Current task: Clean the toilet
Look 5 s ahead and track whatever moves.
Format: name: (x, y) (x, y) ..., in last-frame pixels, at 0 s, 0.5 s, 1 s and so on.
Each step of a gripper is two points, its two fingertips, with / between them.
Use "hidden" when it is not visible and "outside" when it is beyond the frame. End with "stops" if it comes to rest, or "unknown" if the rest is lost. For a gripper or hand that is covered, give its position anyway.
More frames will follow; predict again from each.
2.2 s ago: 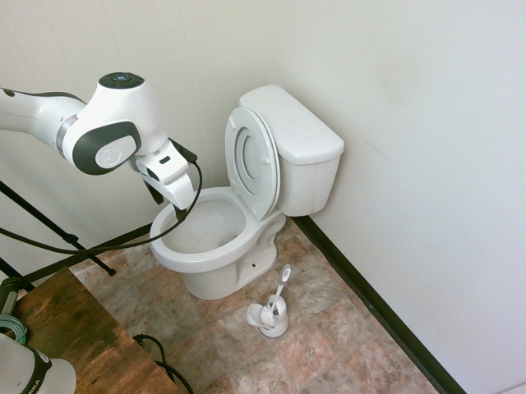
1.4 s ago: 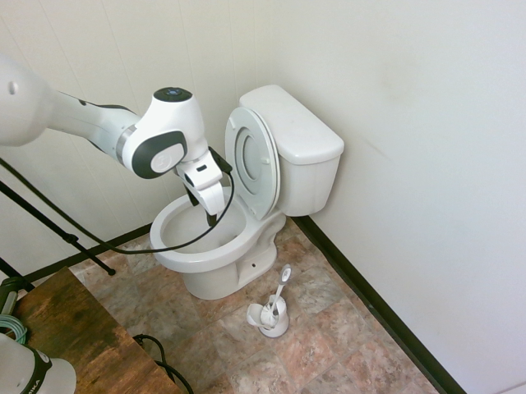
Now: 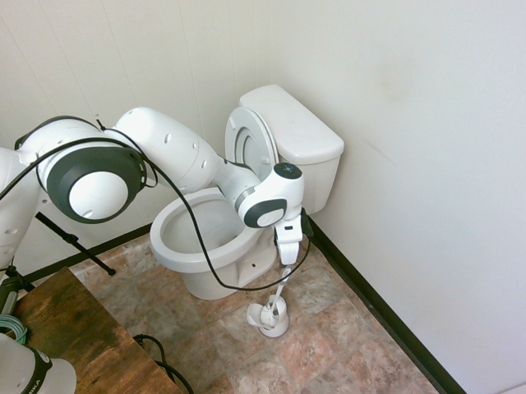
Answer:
robot gripper: (279, 250)/(285, 268) (279, 254)/(284, 271) (281, 260)/(285, 279) (282, 262)/(286, 281) (283, 264)/(286, 282) (284, 266)/(287, 281) (285, 270)/(287, 279) (286, 273)/(287, 278) (281, 276)/(282, 281) (271, 280)/(272, 286) (266, 277)/(267, 283)

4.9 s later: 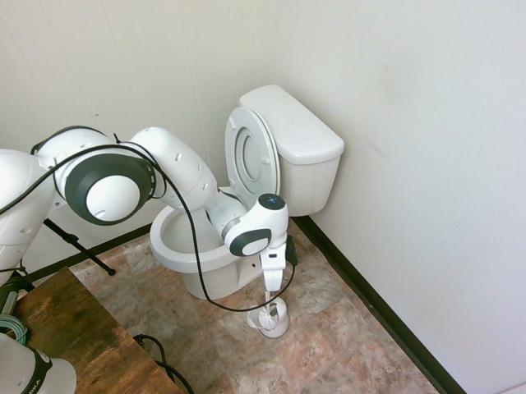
white toilet brush: (267, 302) (259, 295) (260, 268) (252, 241) (227, 199) (204, 183) (208, 193) (213, 201) (215, 204) (214, 210) (205, 213)
robot gripper: (267, 278)/(268, 284) (259, 268)/(259, 273) (260, 238)/(260, 245) (249, 209)/(251, 216) (221, 168)/(223, 174) (197, 156)/(200, 162) (199, 168)/(201, 174) (202, 177)/(205, 182) (204, 178)/(206, 184) (201, 181)/(203, 187) (190, 186)/(192, 191)

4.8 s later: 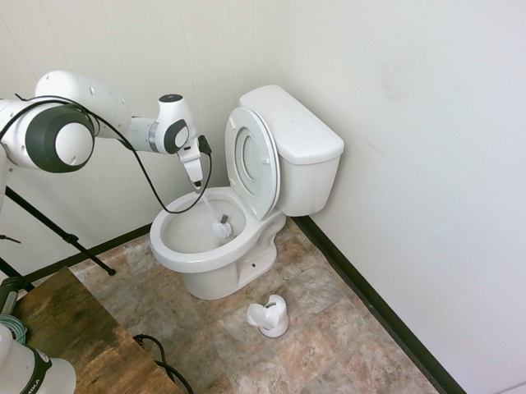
white toilet brush: (211, 210) (202, 219) (216, 226) (228, 214) (227, 205) (218, 199) (219, 189) (240, 204) (260, 238) (263, 260) (259, 272)
robot gripper: (196, 181)/(198, 187) (188, 193)/(191, 199) (208, 202)/(210, 208) (222, 190)/(224, 196) (218, 179)/(221, 185) (209, 169)/(211, 175) (206, 155)/(209, 162) (229, 169)/(231, 176) (253, 206)/(254, 212) (259, 231)/(260, 238) (256, 245)/(257, 252)

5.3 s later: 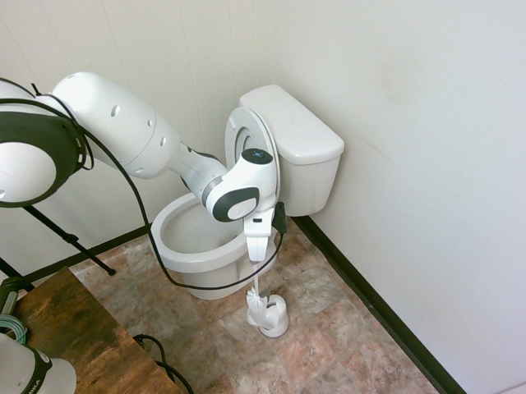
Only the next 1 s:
white toilet brush: (256, 278) (258, 285) (265, 291)
robot gripper: (255, 253)/(256, 259) (258, 260)/(258, 267) (266, 268)/(267, 275)

